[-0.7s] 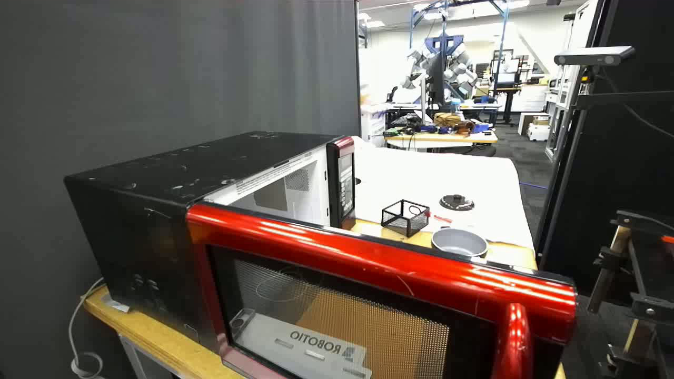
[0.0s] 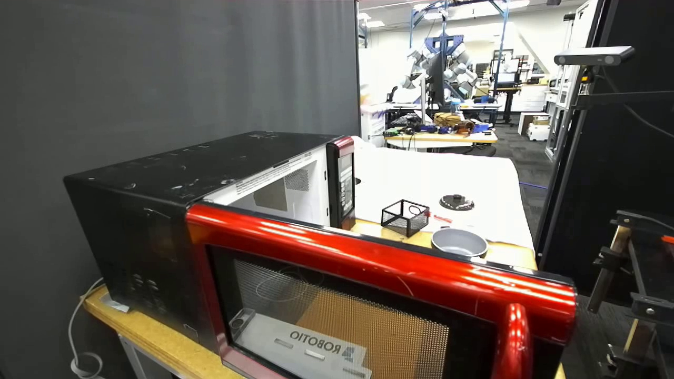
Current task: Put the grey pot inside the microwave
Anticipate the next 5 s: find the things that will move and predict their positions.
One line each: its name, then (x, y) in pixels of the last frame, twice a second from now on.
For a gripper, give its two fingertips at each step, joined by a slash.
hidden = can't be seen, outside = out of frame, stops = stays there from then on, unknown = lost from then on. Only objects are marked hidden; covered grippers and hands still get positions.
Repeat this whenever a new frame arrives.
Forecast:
gripper: (552, 4)/outside (507, 53)/(482, 31) (462, 115)/(426, 96) (464, 147)/(427, 128) (490, 171)/(450, 155) (509, 207)/(464, 197) (511, 228)/(467, 216) (516, 243)/(472, 231) (491, 247)/(450, 232) (502, 256)/(463, 241) (489, 258)/(471, 251)

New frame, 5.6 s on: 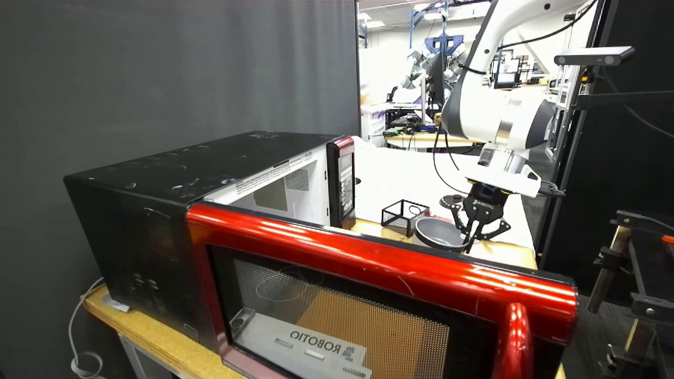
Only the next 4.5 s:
grey pot: (440, 240) (401, 230) (363, 223) (325, 219) (292, 228) (271, 235) hidden hidden hidden hidden
gripper: (468, 253)/(466, 252) (432, 244)/(429, 243) (395, 238)/(393, 238) (357, 229)/(355, 228) (321, 239)/(318, 239) (298, 253)/(296, 252) (273, 252)/(271, 251) (281, 260)/(262, 248) (289, 259)/(254, 236) (315, 240)/(282, 218)

